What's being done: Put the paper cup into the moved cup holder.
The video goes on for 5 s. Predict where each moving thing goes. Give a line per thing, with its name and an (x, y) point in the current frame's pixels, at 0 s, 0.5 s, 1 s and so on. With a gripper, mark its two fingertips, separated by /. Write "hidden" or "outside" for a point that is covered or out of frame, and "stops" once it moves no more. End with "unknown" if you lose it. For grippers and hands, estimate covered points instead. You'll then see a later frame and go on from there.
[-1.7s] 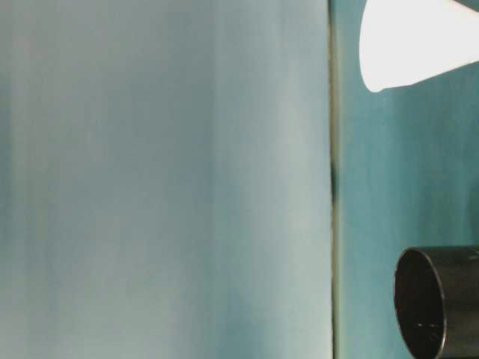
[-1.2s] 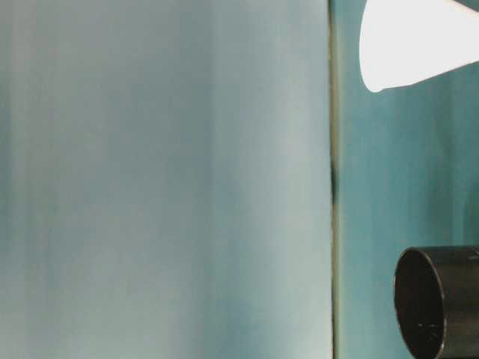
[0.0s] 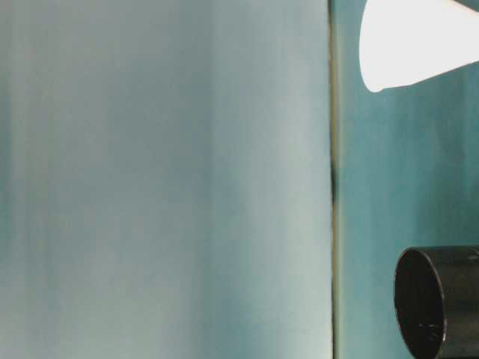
black metal cup holder: (443, 302) (443, 302) (443, 302) (443, 302) (442, 300) (440, 292) (422, 245) (398, 179) (410, 160) (427, 161) (436, 162)
right gripper: outside outside outside outside outside (470, 357)/(463, 353) (450, 317)/(442, 311) (420, 247)/(414, 240) (429, 227)/(422, 220) (454, 229)/(447, 222) (465, 230)/(458, 224)

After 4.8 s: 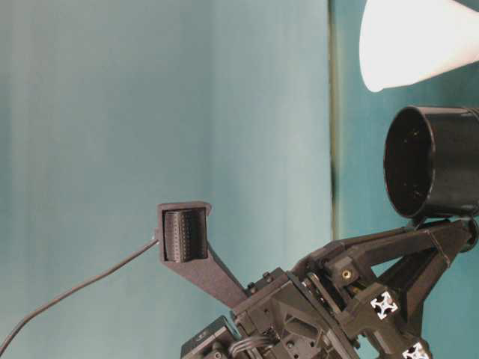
left gripper: outside outside outside outside outside outside (219, 9)/(214, 1) (292, 19)/(285, 4) (375, 22)/(365, 12) (398, 33)/(389, 18) (399, 32)/(391, 17)
right gripper: (470, 232)/(463, 225) (459, 228)/(451, 221) (452, 257)/(434, 247) (444, 286)/(417, 273) (437, 315)/(400, 298) (437, 337)/(402, 318) (438, 350)/(405, 330) (440, 356)/(409, 336) stops

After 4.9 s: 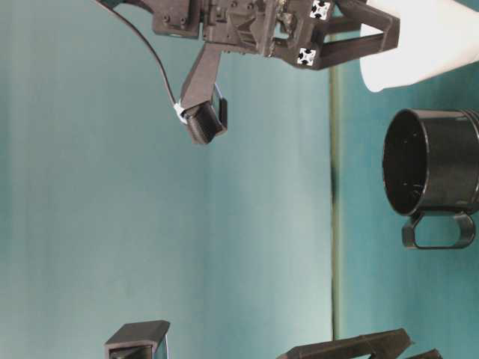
white paper cup: (412, 40) (412, 42) (336, 45) (250, 118) (294, 130) (340, 143) (385, 155) (390, 157) (392, 159) (394, 163) (394, 163)
left gripper: (398, 34)/(389, 17) (406, 23)/(401, 19) (318, 25)/(314, 19) (236, 97)/(233, 89) (281, 110)/(279, 103) (327, 123)/(325, 117) (373, 136)/(371, 131) (378, 137)/(376, 132) (384, 138)/(380, 130) (396, 155)/(385, 122) (389, 153)/(377, 120)

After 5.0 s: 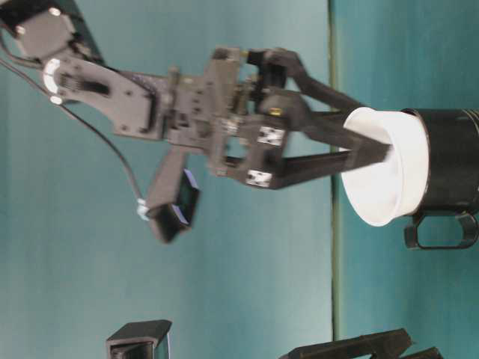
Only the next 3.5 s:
left gripper: (389, 153)/(377, 120) (322, 145)/(316, 110) (278, 128)/(278, 99) (258, 98)/(263, 78) (258, 89)/(265, 72) (259, 88)/(265, 70) stops

